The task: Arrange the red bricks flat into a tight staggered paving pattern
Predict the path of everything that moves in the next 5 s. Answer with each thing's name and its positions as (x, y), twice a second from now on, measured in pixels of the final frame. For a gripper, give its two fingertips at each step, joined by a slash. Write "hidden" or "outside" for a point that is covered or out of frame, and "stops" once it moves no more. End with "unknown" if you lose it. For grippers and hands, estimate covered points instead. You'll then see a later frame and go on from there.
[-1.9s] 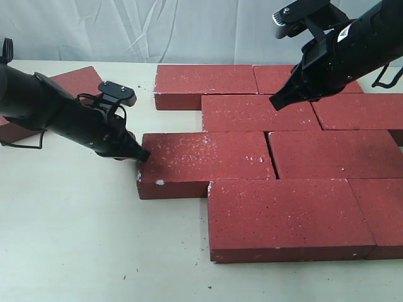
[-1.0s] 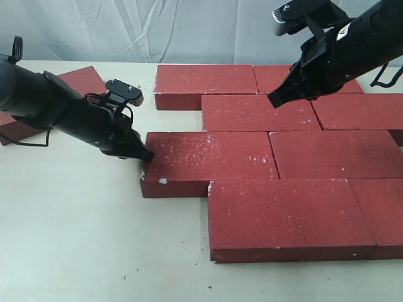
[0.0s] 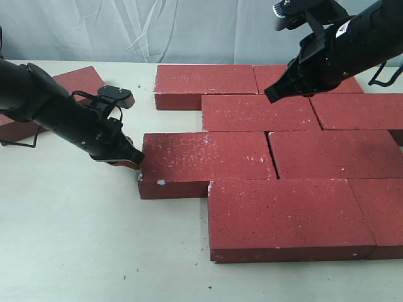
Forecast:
red brick: (51, 103) (51, 103) (51, 103) (51, 103) (51, 103) (59, 104) (67, 112) (69, 113) (76, 117) stops
robot's left gripper: (141, 167)/(141, 167) (126, 162)/(126, 162) (19, 80)/(20, 80) (40, 49)/(40, 49) (44, 62)/(44, 62) (62, 75)/(63, 75) (66, 64)/(67, 65) (73, 81)/(73, 81) (87, 89)/(87, 89) (91, 72)/(91, 72) (105, 89)/(105, 89)
robot's right gripper: (282, 89)/(282, 89) (278, 88)/(278, 88) (176, 90)/(176, 90) (195, 127)/(195, 127) (197, 113)/(197, 113) stops

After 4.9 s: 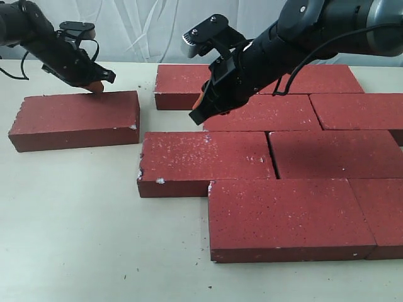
red brick: (76, 120) (78, 120) (78, 120) (78, 120) (79, 120) (80, 120) (81, 119) (82, 119) (84, 116) (83, 118) (93, 121)
robot's left gripper: (101, 89)/(102, 89) (102, 81)/(102, 81) (15, 54)/(15, 54) outside (1, 129)/(2, 129) (18, 127)/(18, 127) (14, 116)/(14, 116) (20, 117)/(20, 117) (27, 115)/(27, 115) (26, 108)/(26, 108) (38, 109)/(38, 109)
robot's right gripper: (196, 111)/(196, 111) (196, 110)/(196, 110) (195, 113)/(195, 113) (193, 113)/(193, 113) (199, 109)/(199, 109) (199, 114)/(199, 114) (155, 105)/(155, 105) (151, 113)/(151, 113) (145, 112)/(145, 112) (145, 107)/(145, 107) (159, 111)/(159, 111)

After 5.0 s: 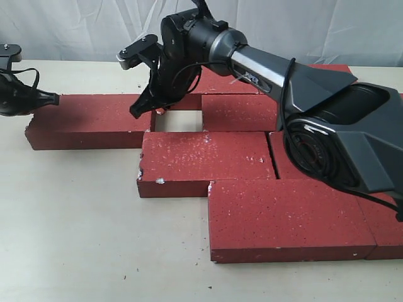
red brick: (93, 121) (99, 120) (105, 120) (116, 120) (130, 120) (141, 120) (145, 120) stops
robot's left gripper: (38, 109)/(38, 109) (37, 108)/(37, 108) (49, 107)/(50, 107) (61, 107)/(62, 107) (76, 107)/(76, 107) (92, 111)/(93, 111) (93, 112)/(93, 112) (91, 106)/(92, 106) (89, 111)/(90, 111) (75, 114)/(76, 114) (84, 117)/(84, 117)
robot's right gripper: (159, 111)/(159, 111) (175, 108)/(175, 108) (195, 91)/(195, 91) (240, 87)/(240, 87) (276, 98)/(276, 98) stops

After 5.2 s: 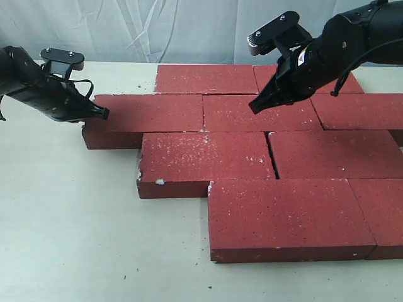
robot's left gripper: (89, 117)/(89, 117) (79, 113)/(79, 113) (72, 88)/(72, 88) (7, 71)/(7, 71) outside outside outside outside outside outside outside
robot's right gripper: (274, 96)/(274, 96) (274, 96)/(274, 96) (272, 75)/(272, 75) (392, 67)/(392, 67) outside outside outside outside stops

